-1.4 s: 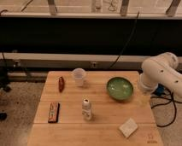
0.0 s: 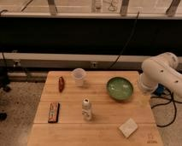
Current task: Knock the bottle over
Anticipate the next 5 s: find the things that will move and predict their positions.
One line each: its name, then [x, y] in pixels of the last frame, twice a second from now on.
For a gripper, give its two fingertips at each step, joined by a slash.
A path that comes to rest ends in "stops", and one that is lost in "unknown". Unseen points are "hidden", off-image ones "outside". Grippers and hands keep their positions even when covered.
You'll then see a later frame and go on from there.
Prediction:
robot's right gripper: [141, 107]/[136, 86] [140, 107]/[134, 86] [139, 107]/[133, 86] [138, 107]/[131, 86] [136, 108]/[129, 87] [134, 108]/[127, 87] [133, 109]/[125, 88] [130, 110]/[123, 89] [128, 111]/[119, 90] [125, 111]/[116, 91] [122, 112]/[113, 92]

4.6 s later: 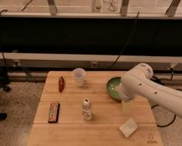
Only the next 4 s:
small white bottle: [87, 110] [87, 110] [87, 110] [87, 110] [87, 110] [87, 110] [87, 110] [80, 112] [72, 114]
robot's right gripper: [124, 112]/[115, 91] [121, 113]/[112, 92] [118, 113]/[108, 93] [112, 111]/[106, 99] [107, 107]/[106, 105] [103, 108]/[103, 107] [98, 109]/[97, 108] [91, 110]/[90, 108] [86, 110]/[85, 109]

